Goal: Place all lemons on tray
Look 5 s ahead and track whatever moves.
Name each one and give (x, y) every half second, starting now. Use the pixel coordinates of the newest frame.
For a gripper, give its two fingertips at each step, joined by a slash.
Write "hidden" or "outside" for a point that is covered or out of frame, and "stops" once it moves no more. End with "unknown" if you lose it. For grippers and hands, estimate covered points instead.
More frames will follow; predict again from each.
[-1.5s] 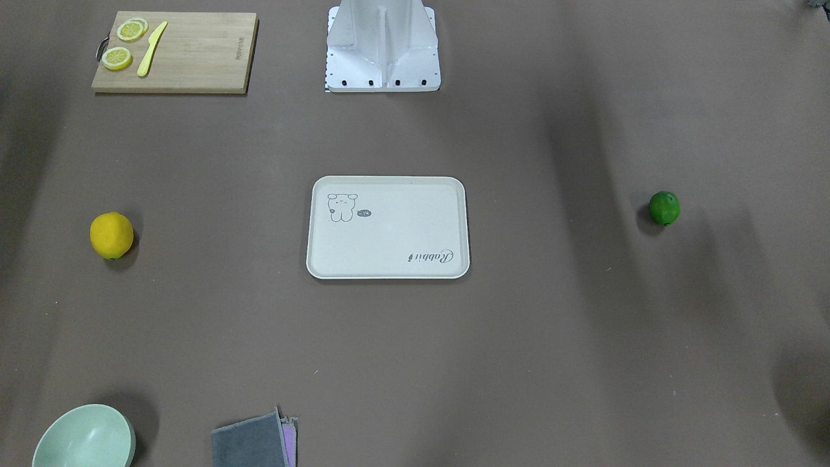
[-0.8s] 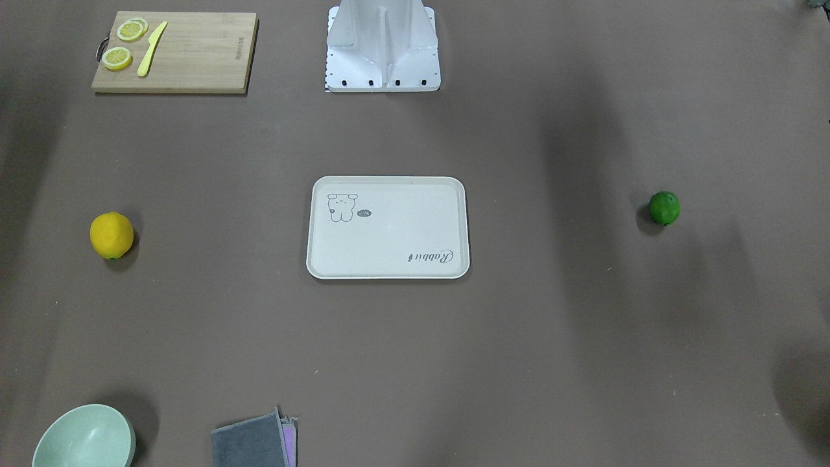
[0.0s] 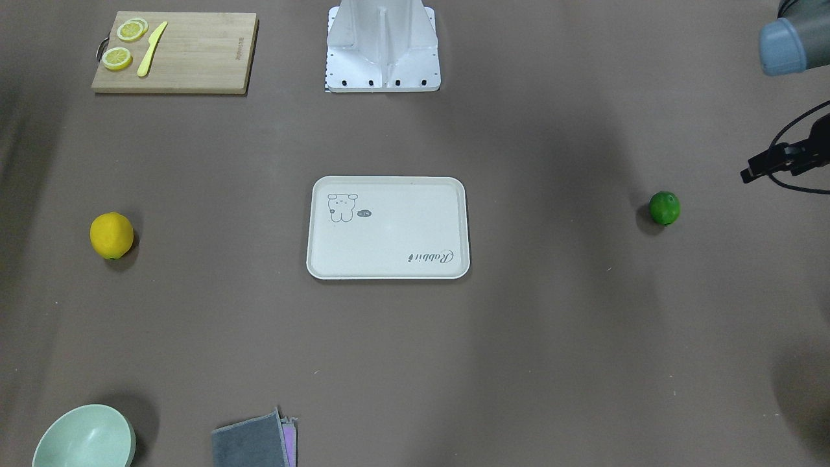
yellow lemon: (112, 235) (112, 235) (112, 235) (112, 235) (112, 235) (112, 235) (114, 236) (137, 235) (220, 233) (288, 229) (329, 224)
green lime: (664, 208) (664, 208) (664, 208) (664, 207) (663, 205) (662, 204) (683, 185) (697, 168) (679, 163) (644, 162) (578, 166)
robot's left gripper: (788, 171)/(742, 178) (733, 188)/(689, 195) (712, 194)/(670, 201) (696, 197)/(656, 204) (687, 201)/(651, 207) (673, 200)/(653, 203) (686, 178)/(665, 180) (723, 159)/(697, 161) (717, 152)/(687, 155) (653, 153)/(624, 157) (580, 158)/(553, 163)
robot's right gripper: outside outside (53, 238)/(2, 243) (127, 234)/(77, 241) (135, 231)/(86, 239) (139, 229)/(91, 238) (140, 230)/(93, 238) (142, 231)/(109, 237) (206, 235)/(173, 241) (334, 219)/(303, 225) (377, 213)/(347, 218)

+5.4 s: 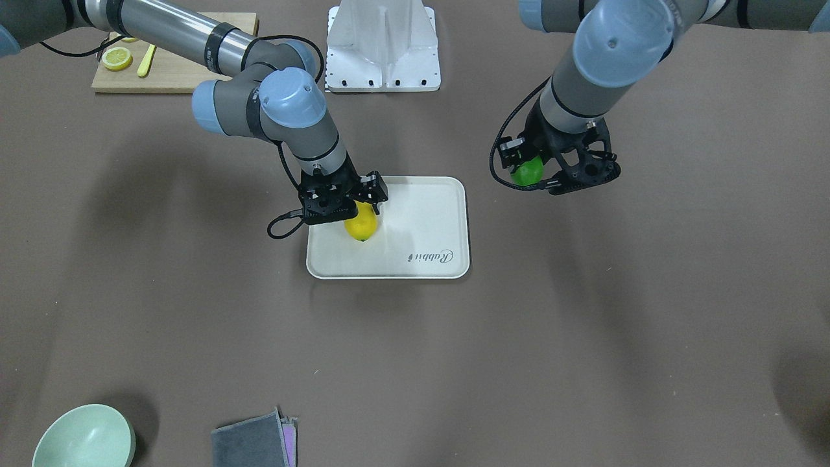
yellow lemon: (362, 221) (363, 236) (365, 250) stops
green lime: (527, 169) (485, 187) (446, 204) (436, 209) (428, 213) stops
robot's left gripper: (540, 161)/(514, 167) (495, 176)/(471, 183) (456, 197)/(433, 204) (444, 200)/(422, 208) (457, 196)/(416, 209) (545, 196)/(499, 206) (677, 200)/(629, 205) (764, 184)/(716, 186) (824, 162)/(777, 161) outside/(814, 143) outside
robot's right gripper: (378, 213)/(337, 220) (308, 228)/(261, 233) (193, 236)/(142, 241) (70, 227)/(14, 232) outside outside outside outside outside outside outside

